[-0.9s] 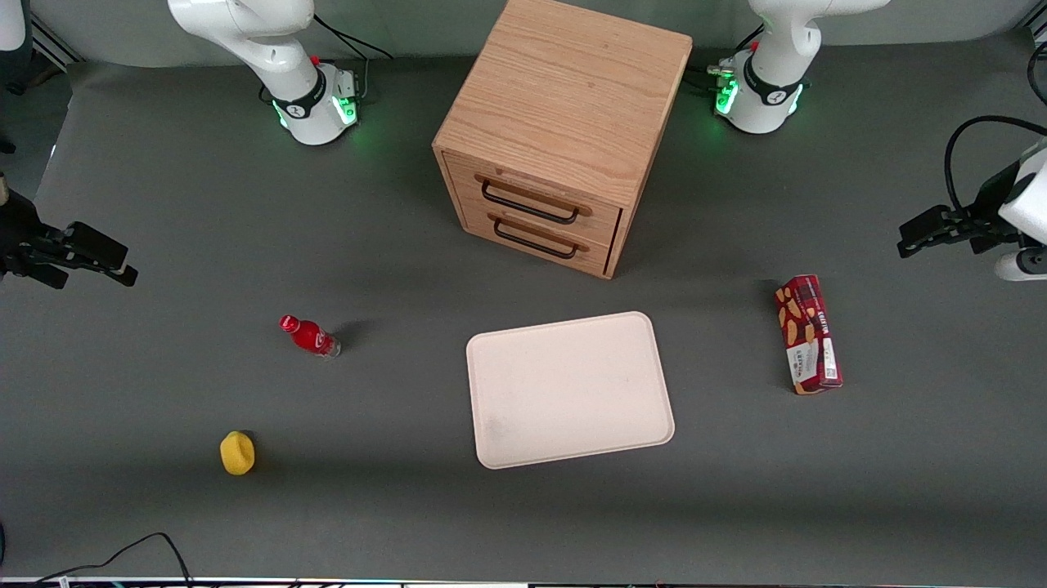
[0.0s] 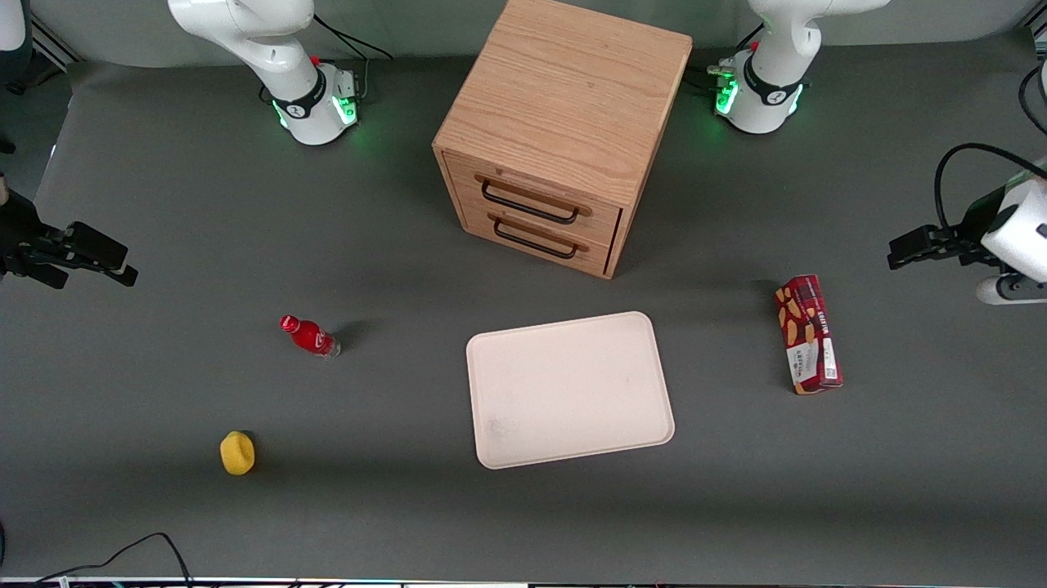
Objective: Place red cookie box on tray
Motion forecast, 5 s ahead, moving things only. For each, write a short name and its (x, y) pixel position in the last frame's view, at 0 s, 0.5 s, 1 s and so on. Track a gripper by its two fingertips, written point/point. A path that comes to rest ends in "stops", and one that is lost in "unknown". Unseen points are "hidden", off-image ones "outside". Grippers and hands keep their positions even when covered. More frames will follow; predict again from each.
red cookie box: (808, 333) (808, 333) (808, 333) (804, 336) (722, 354) (637, 366) (641, 372) stops
gripper: (892, 264)/(957, 260) (851, 299)/(907, 295) (801, 335)/(841, 333) (814, 341)/(818, 341) (737, 360)/(740, 360) (638, 369)/(640, 368) (643, 382)/(651, 380) (643, 381)/(688, 370) (818, 316)/(881, 306) (920, 251)/(988, 244) (903, 241)/(969, 235)

